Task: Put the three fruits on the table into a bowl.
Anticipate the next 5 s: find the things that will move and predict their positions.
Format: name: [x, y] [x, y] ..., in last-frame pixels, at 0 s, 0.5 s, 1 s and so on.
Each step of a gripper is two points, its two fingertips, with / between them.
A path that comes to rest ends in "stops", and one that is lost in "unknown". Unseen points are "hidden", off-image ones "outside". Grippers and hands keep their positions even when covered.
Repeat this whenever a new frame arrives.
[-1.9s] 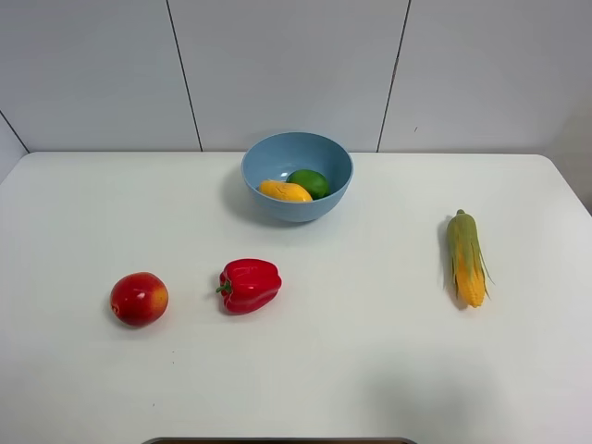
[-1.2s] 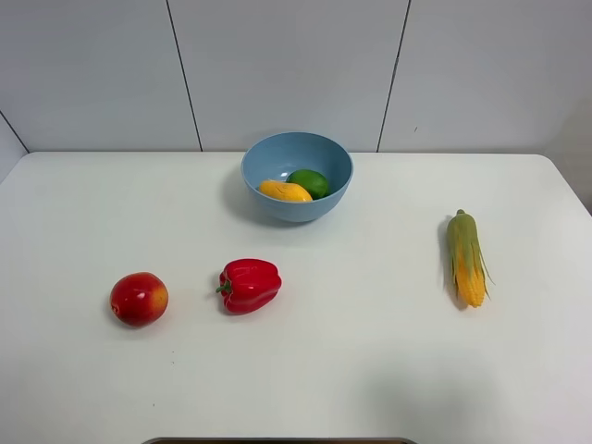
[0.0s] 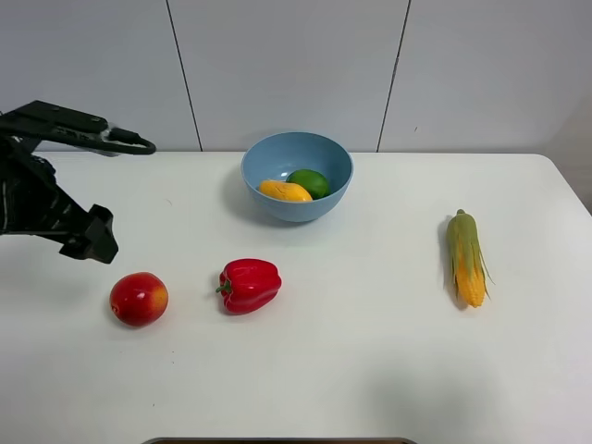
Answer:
red pomegranate: [139, 299] [139, 299] [139, 299] [139, 299] [139, 299] [139, 299] [139, 299] [139, 299] [138, 299] [138, 299] [131, 275]
black robot gripper: [110, 256]/[61, 236] [139, 265]/[91, 240] [145, 287]/[99, 262] [156, 297]/[111, 272] [164, 307]/[118, 283] [169, 314]/[123, 289] [168, 315]/[124, 290] [167, 316]/[125, 290] [167, 316]/[125, 291] [166, 316]/[126, 291] [163, 291]/[121, 267]

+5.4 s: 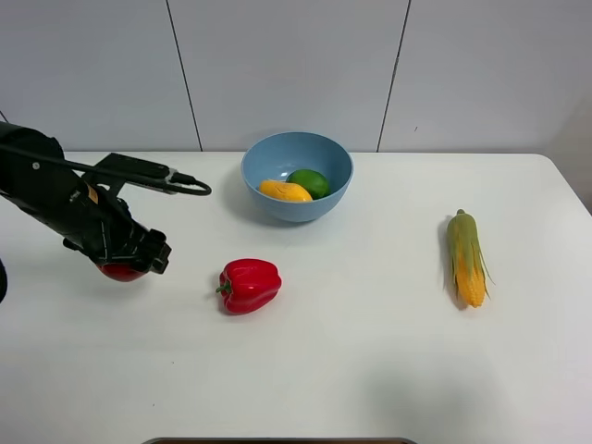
red pomegranate: [124, 253] [131, 175] [155, 98] [222, 84] [255, 98] [278, 125] [284, 142] [289, 153] [289, 155] [280, 162] [282, 159]
black robot gripper: [160, 268]/[117, 245] [170, 191]/[125, 170] [195, 117]/[151, 95] [257, 105]/[217, 84] [285, 116]/[249, 97] [304, 143]/[272, 125] [308, 162]/[277, 142] [312, 173]/[282, 154] [316, 174]/[282, 153] [316, 175]/[277, 150] [315, 157]/[274, 132]

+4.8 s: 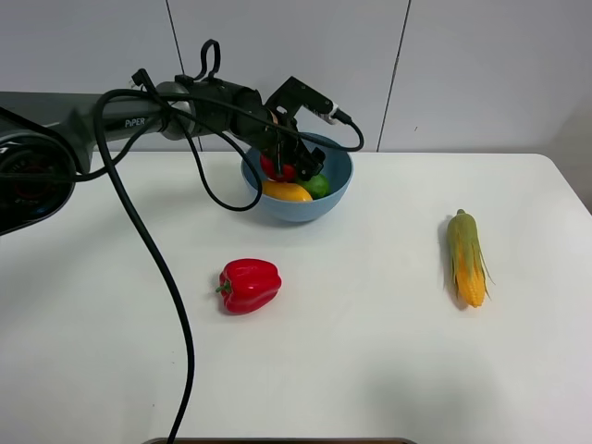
black robot gripper: [316, 172]/[277, 147] [311, 126]/[269, 101] [248, 47]/[204, 20] outside outside outside outside outside outside outside outside

